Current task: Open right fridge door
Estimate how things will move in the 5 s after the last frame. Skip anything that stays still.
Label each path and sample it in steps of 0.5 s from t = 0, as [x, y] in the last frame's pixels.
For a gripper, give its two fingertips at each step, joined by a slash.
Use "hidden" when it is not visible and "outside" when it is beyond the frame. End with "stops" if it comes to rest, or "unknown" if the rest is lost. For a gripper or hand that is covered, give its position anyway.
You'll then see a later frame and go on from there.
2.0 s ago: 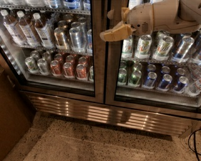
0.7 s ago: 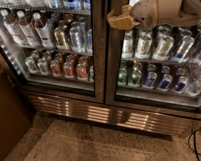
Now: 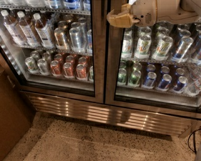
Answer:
glass fridge door with steel frame: [155, 57] [153, 54] [151, 50] [151, 49] [151, 49] [151, 49] [151, 49] [151, 49] [157, 52] stops
robot gripper: [108, 18]/[108, 15] [105, 18]/[110, 11] [104, 19]/[112, 6] [104, 18]/[112, 4] [104, 18]/[112, 4] [103, 25]/[112, 4] [105, 29]/[112, 4] [108, 32]/[112, 4] [111, 31]/[116, 3] [111, 32]/[114, 4] [111, 27]/[114, 5]

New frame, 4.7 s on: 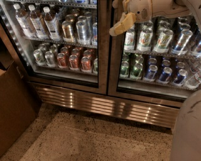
glass fridge door with steel frame: [157, 52] [157, 52] [157, 52] [156, 52] [154, 51] [148, 49] [130, 43] stops
robot gripper: [111, 32]/[114, 4] [111, 25]/[114, 6] [110, 18]/[113, 7] [111, 10]/[112, 5] [110, 7]/[109, 4] [105, 8]/[105, 5] [99, 12]/[100, 9] [99, 11]/[101, 8] [100, 10]/[101, 8] [100, 17]/[99, 7] [105, 24]/[101, 5]

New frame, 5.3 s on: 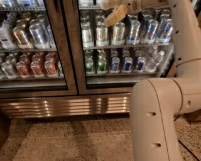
robot gripper: [105, 23]/[100, 5] [104, 24]/[101, 5] [113, 23]/[110, 3] [122, 27]/[120, 0] [124, 40]/[123, 1] [121, 42]/[120, 5] [116, 51]/[116, 18] [108, 51]/[106, 18] [101, 54]/[97, 20] [93, 57]/[88, 23] [86, 60]/[79, 26]

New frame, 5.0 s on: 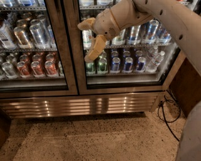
robot gripper: [86, 60]/[79, 26] [84, 67]/[77, 38] [84, 69]/[77, 39] [85, 67]/[77, 36] [85, 66]/[77, 33] [86, 67]/[75, 33] [86, 64]/[74, 28] [86, 60]/[74, 22] [88, 59]/[77, 19] [90, 59]/[80, 19] [90, 55]/[79, 12]

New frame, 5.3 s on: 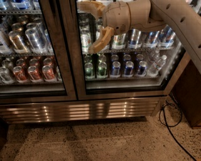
robot gripper: [90, 51]/[78, 5] [91, 50]/[79, 7] [92, 48]/[81, 9] [92, 46]/[82, 12] [92, 44]/[84, 14] [92, 45]/[86, 14] [90, 47]/[88, 14] [87, 47]/[84, 14] [76, 47]/[73, 13] [68, 48]/[64, 15] [69, 49]/[66, 16]

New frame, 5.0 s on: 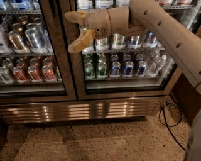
glass fridge door with steel frame: [130, 46] [130, 46] [130, 46] [133, 47] [140, 49] [145, 51] [145, 51] [145, 51] [145, 51] [145, 50] [144, 47]
robot gripper: [69, 49]/[66, 16] [75, 51]/[73, 18] [75, 53]/[78, 17] [74, 52]/[82, 15] [75, 46]/[88, 12] [75, 40]/[92, 10] [75, 35]/[92, 10] [76, 28]/[91, 10] [79, 22]/[91, 10] [80, 20]/[91, 10] [80, 20]/[90, 11]

